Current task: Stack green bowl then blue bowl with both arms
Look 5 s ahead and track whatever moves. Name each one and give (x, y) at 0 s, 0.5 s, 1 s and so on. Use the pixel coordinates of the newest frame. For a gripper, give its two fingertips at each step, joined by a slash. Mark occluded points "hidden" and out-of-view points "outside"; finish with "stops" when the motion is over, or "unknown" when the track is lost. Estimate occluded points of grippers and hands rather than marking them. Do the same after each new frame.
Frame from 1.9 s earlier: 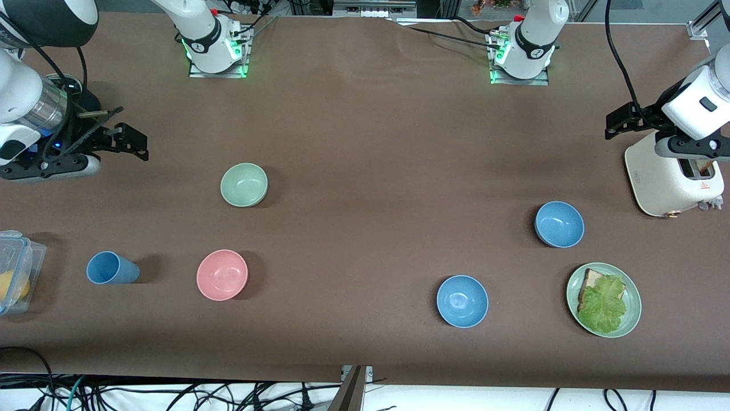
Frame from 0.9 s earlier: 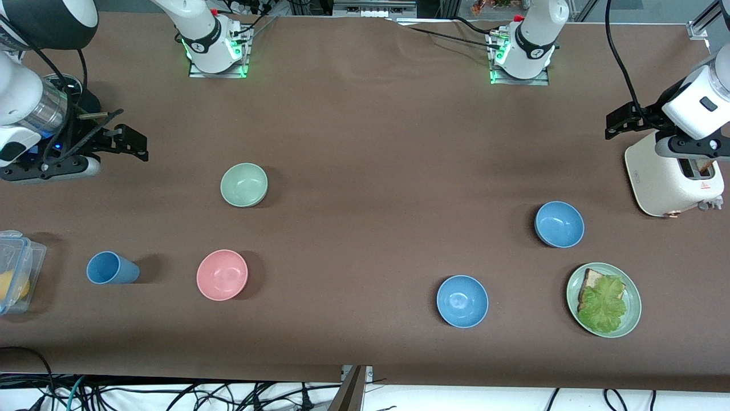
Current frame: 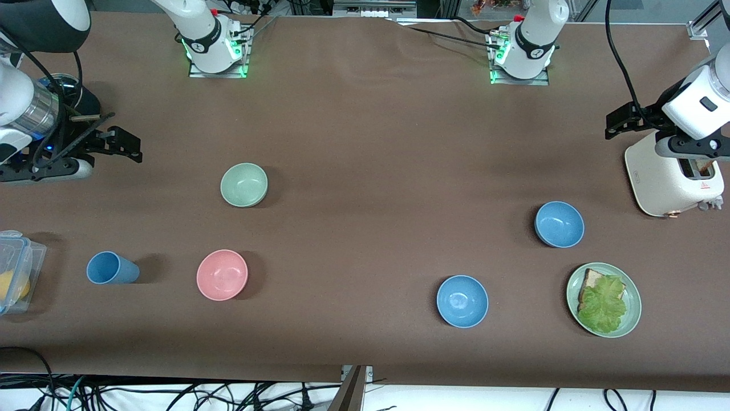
robot's right gripper: (95, 163)/(139, 159) (95, 163)/(139, 159) (95, 163)/(138, 159) (95, 163)/(138, 159) (112, 167)/(153, 162) (137, 181)/(173, 177) (179, 189)/(210, 186) (196, 190)/(226, 187) (206, 194)/(234, 191) (217, 193)/(231, 192) (225, 192)/(227, 192)

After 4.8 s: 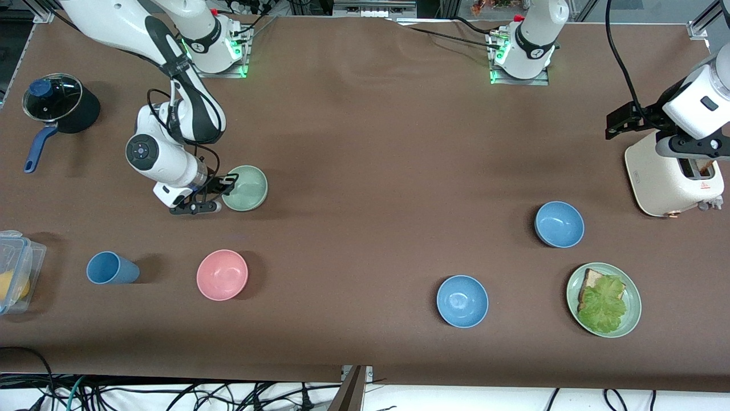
green bowl: (244, 188) (256, 193) (310, 194) (360, 196) stops
blue bowl: (559, 224) (559, 224) (559, 224) (559, 224) (559, 224) (559, 224) (559, 224) (559, 224) (558, 224) (557, 224) (530, 218)
robot's left gripper: (609, 134)/(655, 138) (609, 135)/(655, 138) (609, 135)/(656, 138) (609, 135)/(656, 138) (609, 134)/(656, 138) (608, 135)/(654, 138) (605, 192)/(644, 195) (575, 222)/(607, 226) (566, 224)/(589, 227) (576, 229)/(578, 229) (564, 224)/(565, 224)
robot's right gripper: (225, 192)/(227, 192) (227, 196)/(229, 196) (290, 190)/(292, 190) (341, 194)/(343, 194) (333, 195)/(352, 199) (253, 207)/(285, 214) (188, 198)/(225, 201) (147, 170)/(187, 171) (124, 159)/(165, 156) (112, 150)/(153, 147) (101, 145)/(145, 142)

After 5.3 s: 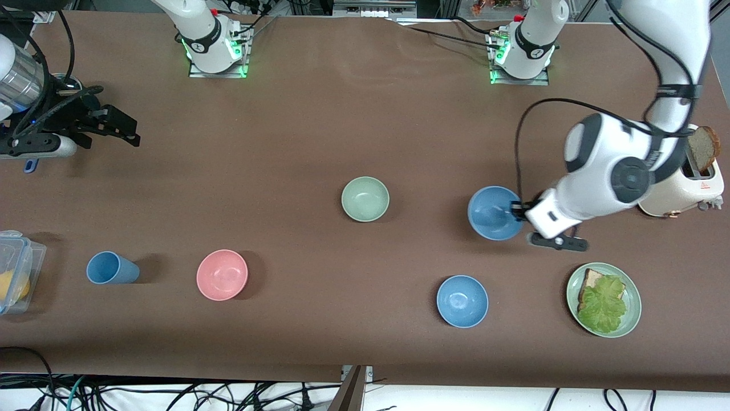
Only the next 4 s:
blue bowl: (496, 213) (405, 192) (377, 195) (363, 196) stops
robot's left gripper: (515, 216)/(517, 216) (427, 193)/(429, 193) (391, 196)/(392, 196) (379, 193)/(384, 193) (391, 207)/(419, 204) (446, 215)/(481, 213) (524, 192)/(565, 193) (604, 139)/(651, 143) (602, 137)/(648, 140)
robot's right gripper: (93, 145)/(137, 143) (93, 145)/(137, 143) (86, 148)/(130, 147) (84, 150)/(129, 149) stops

